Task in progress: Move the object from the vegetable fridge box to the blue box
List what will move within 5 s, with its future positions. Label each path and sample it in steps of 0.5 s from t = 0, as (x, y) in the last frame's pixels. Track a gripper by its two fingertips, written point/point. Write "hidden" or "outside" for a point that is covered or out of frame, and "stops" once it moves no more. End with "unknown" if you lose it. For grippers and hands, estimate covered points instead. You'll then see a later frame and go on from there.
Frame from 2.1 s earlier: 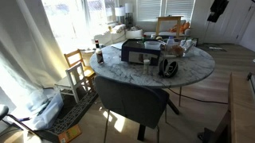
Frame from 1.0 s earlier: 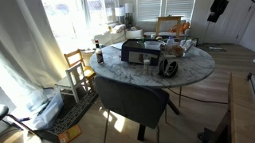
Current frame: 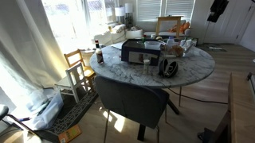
gripper: (213, 23)/(209, 22) (213, 23)/(209, 22) (213, 23)/(209, 22) (213, 22)/(209, 22) (206, 21)/(201, 22) (197, 23)/(191, 25) (192, 29)/(185, 32) (187, 34)/(180, 37) (184, 39)/(176, 42) (181, 43)/(173, 46) (178, 45)/(172, 47)

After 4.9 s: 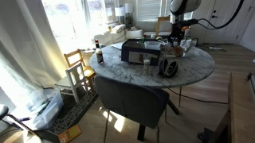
clear plastic bag with brown food: (180, 48) (180, 49) (180, 49) (174, 42) (167, 34) (160, 27) (154, 29) (152, 33) (151, 38) (151, 43) hidden
gripper: (179, 45)/(172, 47) (177, 46)/(171, 48) (174, 47)/(174, 47) (173, 40)/(173, 40) (172, 24)/(172, 24) (164, 16)/(164, 16) (156, 20)/(156, 20) (155, 27)/(155, 27) (155, 33)/(155, 33) (156, 35)/(154, 35) (166, 33)/(159, 32)

